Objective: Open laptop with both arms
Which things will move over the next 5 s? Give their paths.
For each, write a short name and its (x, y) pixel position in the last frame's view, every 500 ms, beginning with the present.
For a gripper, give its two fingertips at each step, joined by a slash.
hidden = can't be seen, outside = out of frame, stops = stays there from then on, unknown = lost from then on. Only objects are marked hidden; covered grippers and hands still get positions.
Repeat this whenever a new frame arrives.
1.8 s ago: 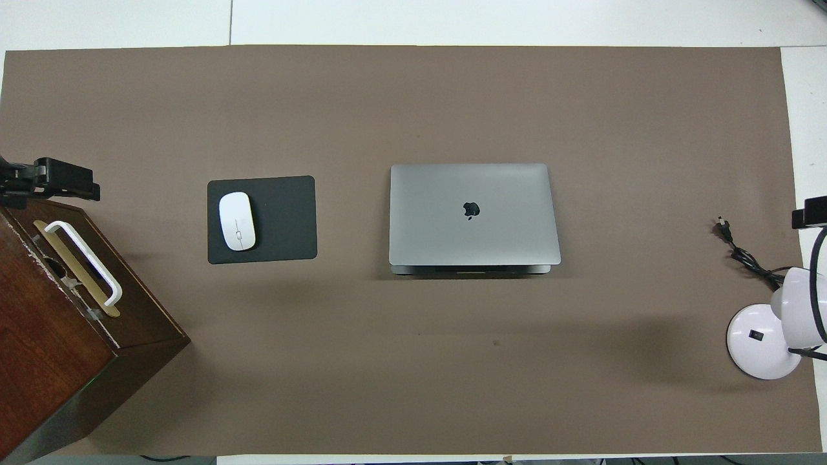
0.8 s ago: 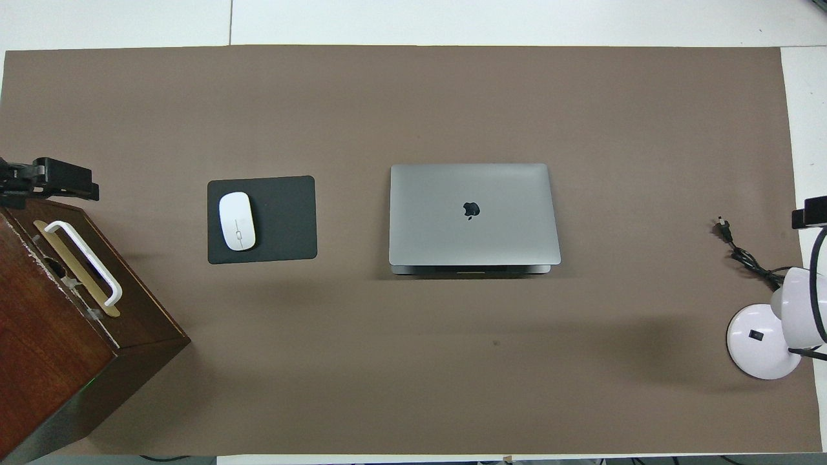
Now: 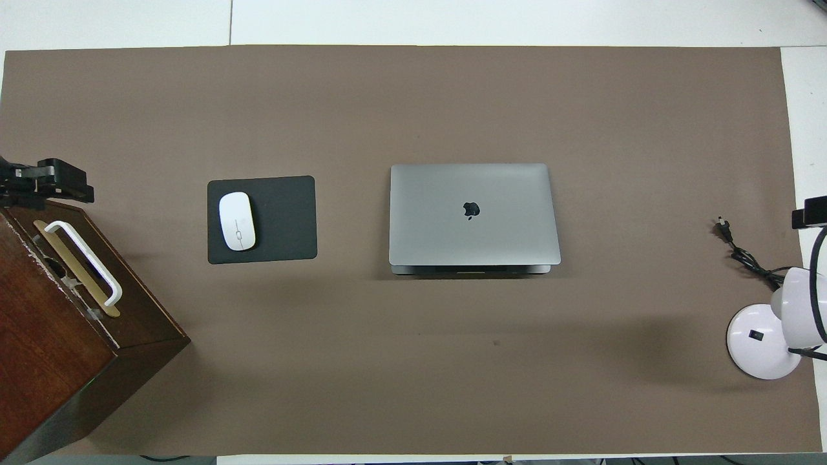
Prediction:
robot's left gripper: (85, 193)/(36, 201) (68, 197)/(68, 197) (79, 192)/(78, 192) (133, 206)/(133, 206) (200, 228)/(200, 228) (268, 257)/(268, 257) (315, 274)/(315, 274) (359, 284)/(359, 283) (368, 279)/(368, 279) (374, 271)/(373, 271) (384, 258)/(384, 258)
robot's right gripper: outside/(800, 219) outside/(800, 219) outside/(808, 219) outside outside/(781, 195) (701, 174)/(662, 165) (577, 210)/(555, 186) (527, 259)/(520, 224) (497, 299)/(488, 263) (495, 303)/(484, 268) (496, 304)/(484, 269)

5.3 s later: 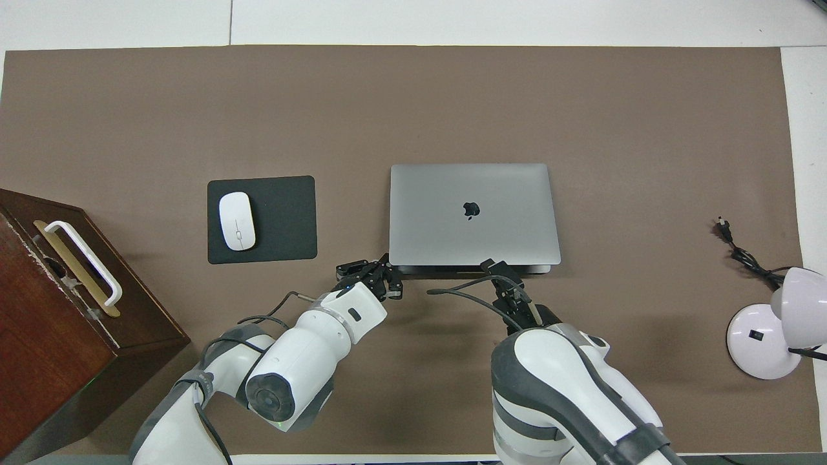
silver laptop: (474, 218) (474, 218) (474, 218) (474, 218) (474, 218) (474, 218) (474, 218) (473, 218) (474, 194) (474, 189) (476, 183)
robot's right gripper: (497, 301)/(486, 265) (503, 287)/(492, 251) (506, 277)/(495, 241) (509, 259)/(499, 223) (510, 244)/(502, 206) (523, 207)/(519, 168) (532, 188)/(528, 148) (542, 159)/(536, 119) (562, 122)/(557, 80) (564, 122)/(557, 82) (564, 111)/(557, 70)

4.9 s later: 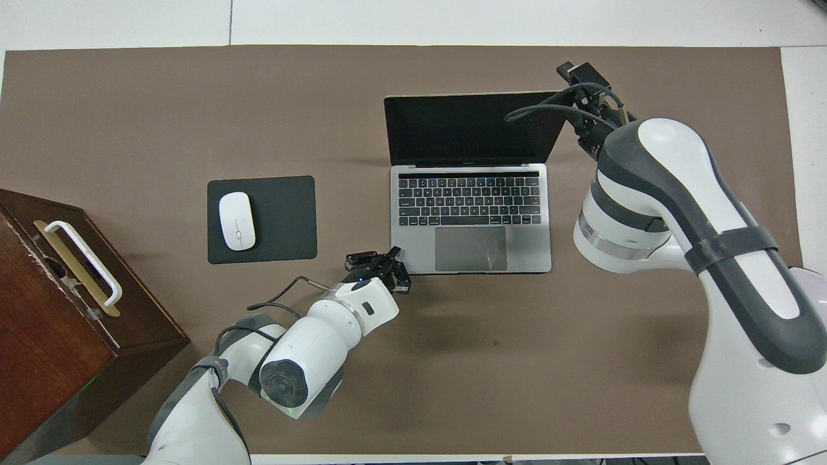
robot's left gripper: (398, 248)/(397, 247) (398, 248)/(397, 247) (398, 248)/(397, 247) (400, 245)/(400, 245) (401, 234)/(400, 234) (388, 217)/(388, 217) (359, 200)/(359, 200) (294, 191)/(294, 191) (194, 207)/(191, 207) (133, 213)/(80, 214) (99, 211)/(33, 217)
robot's right gripper: (566, 111)/(560, 70) (510, 117)/(505, 72) (456, 86)/(460, 28) outside outside (782, 67)/(715, 92) (807, 203)/(739, 194) outside/(758, 263) outside/(780, 237) outside/(783, 237) outside/(775, 226)

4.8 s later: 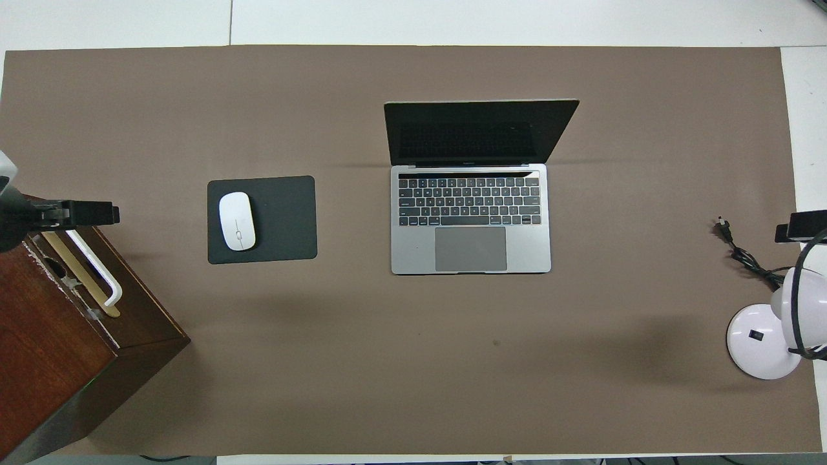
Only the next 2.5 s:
robot's left gripper: (110, 213)/(45, 218) (64, 203)/outside (69, 191)/outside (76, 212)/(7, 220) (69, 208)/outside (70, 202)/outside
robot's right gripper: outside/(783, 234) outside/(762, 219) outside/(762, 216) (804, 226)/(734, 212) (801, 208)/(731, 194) outside/(755, 181)

